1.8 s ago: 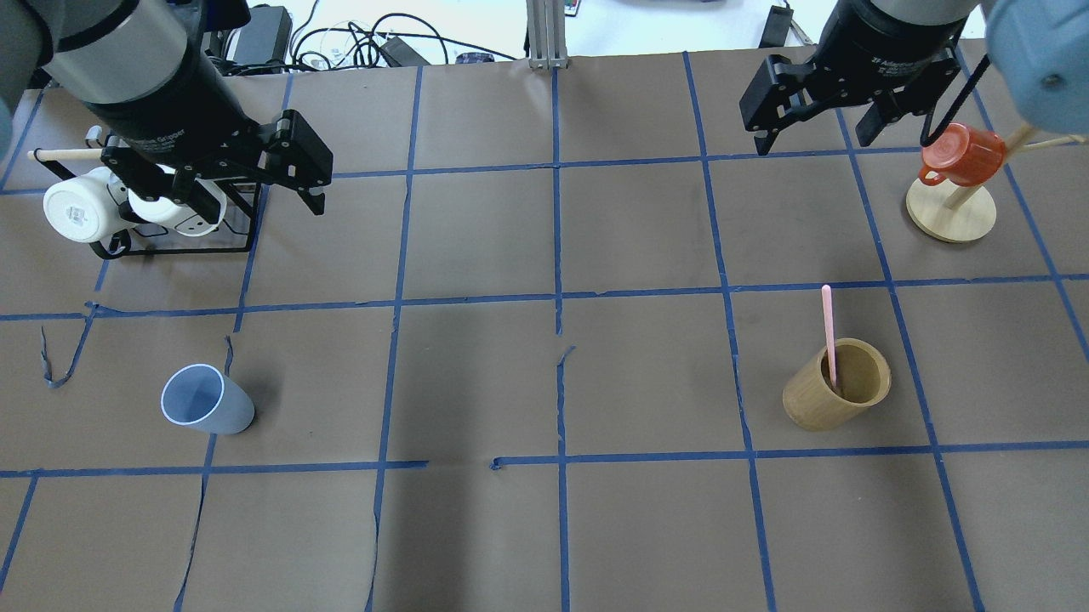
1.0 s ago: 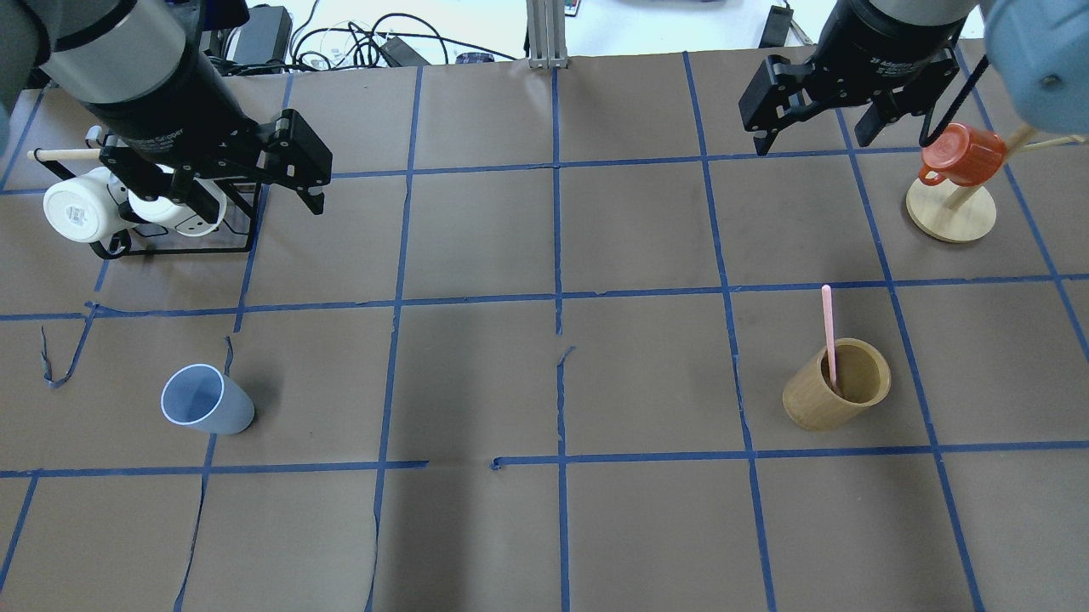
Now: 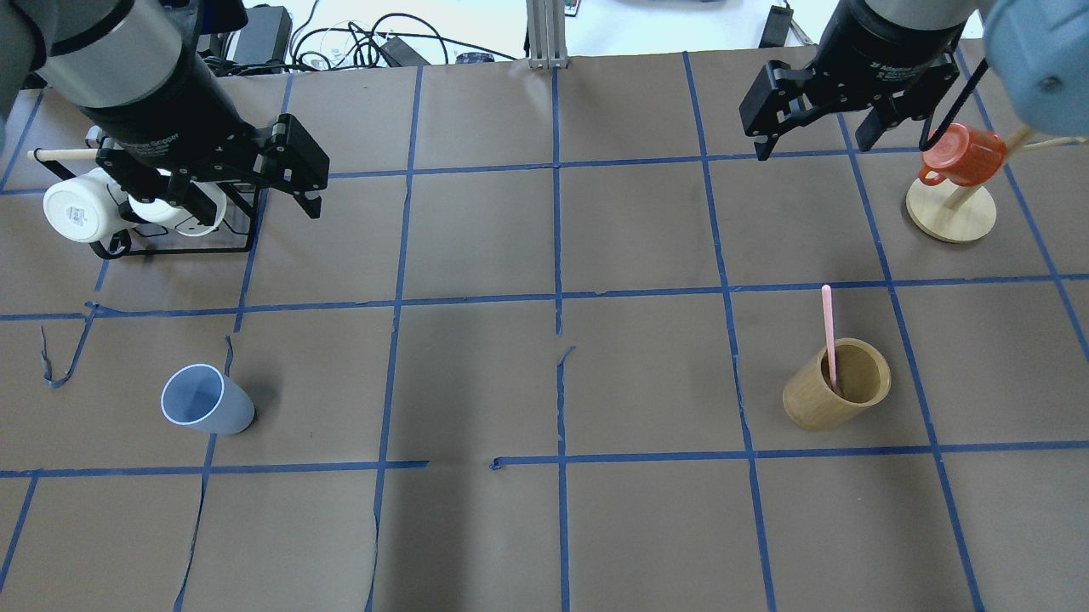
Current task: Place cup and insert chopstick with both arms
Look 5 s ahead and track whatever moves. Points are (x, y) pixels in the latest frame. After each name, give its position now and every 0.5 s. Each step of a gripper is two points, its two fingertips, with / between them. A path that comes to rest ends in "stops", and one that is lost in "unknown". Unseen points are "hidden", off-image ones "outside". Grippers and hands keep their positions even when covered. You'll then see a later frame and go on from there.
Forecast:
robot's left gripper: (218, 218)/(314, 208) (215, 221)/(311, 213) (215, 221)/(311, 213) (215, 221)/(310, 213) (214, 221)/(310, 213) (209, 219)/(304, 215) (189, 251)/(278, 250) (171, 325)/(251, 328) (180, 349)/(248, 356) (183, 376)/(249, 381) (201, 397)/(247, 398)
robot's right gripper: (764, 151)/(858, 144) (764, 152)/(858, 145) (764, 159)/(857, 151) (766, 204)/(853, 187) (774, 257)/(849, 223) (769, 301)/(840, 268) (796, 327)/(863, 287) (801, 340)/(864, 302) (815, 334)/(861, 304) (806, 328)/(851, 299) (812, 319)/(844, 299)

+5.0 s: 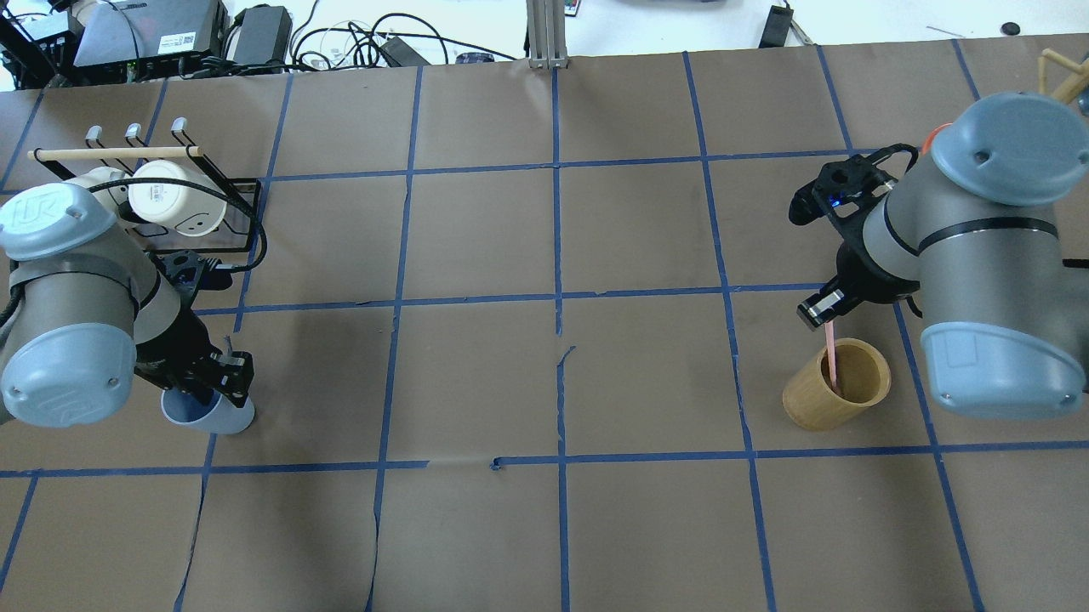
light blue cup: (208, 400) (205, 388) (214, 357) (282, 324) (363, 295) (440, 291) (517, 287) (553, 286) stops
pink chopstick: (830, 348) (834, 351) (839, 350) (842, 340) (845, 313) (837, 281) (829, 248) (818, 223) (804, 203) (749, 178) (694, 170)
robot's left gripper: (203, 398)/(246, 399) (227, 399)/(230, 399) (231, 353)/(234, 353) (310, 305)/(313, 304) (400, 268)/(403, 266) (494, 234)/(497, 232) (559, 247)/(561, 245) (572, 269)/(575, 267) (546, 264)/(581, 240) (458, 219)/(527, 196) (340, 198)/(424, 188)
robot's right gripper: (813, 319)/(844, 299) (822, 307)/(837, 297) (828, 303)/(833, 300) (828, 285)/(834, 281) (844, 256)/(851, 253) (856, 234)/(864, 231) (848, 185)/(855, 183) (830, 145)/(838, 144) (812, 131)/(820, 129) (758, 113)/(765, 111) (694, 108)/(701, 106)

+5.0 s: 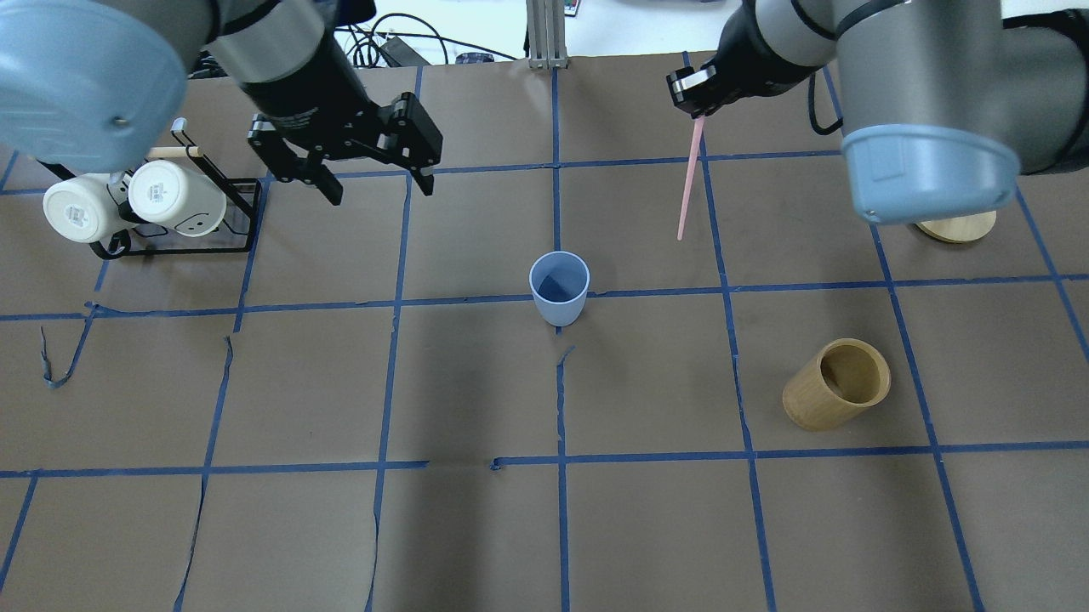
pink chopstick: (691, 170) (624, 174) (575, 186) (562, 216) (551, 244) (552, 251) (553, 259) (573, 248) stops
robot's left gripper: (335, 199)/(418, 188) (282, 206)/(369, 199) (256, 189)/(344, 185) (254, 184)/(342, 181) (253, 183)/(341, 180) (250, 183)/(338, 179) stops
robot's right gripper: (689, 108)/(696, 106) (593, 115)/(601, 114) (567, 141)/(574, 139) (553, 171)/(559, 169) (551, 191)/(557, 189) (549, 199)/(555, 197) (544, 210)/(563, 204) (525, 188)/(580, 175) (556, 156)/(632, 141) (622, 152)/(704, 140) (663, 170)/(749, 162)

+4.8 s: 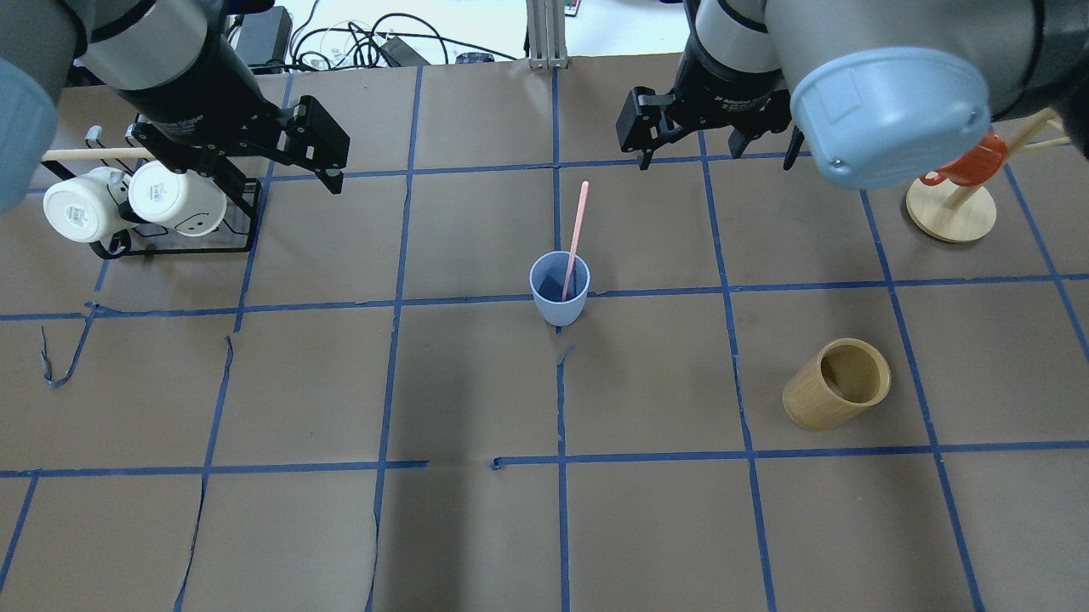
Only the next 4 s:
robot's right gripper: (644, 159)/(728, 149) (690, 183)/(778, 177) (727, 191)/(818, 186) (740, 185)/(831, 179) (758, 178)/(849, 174) stops

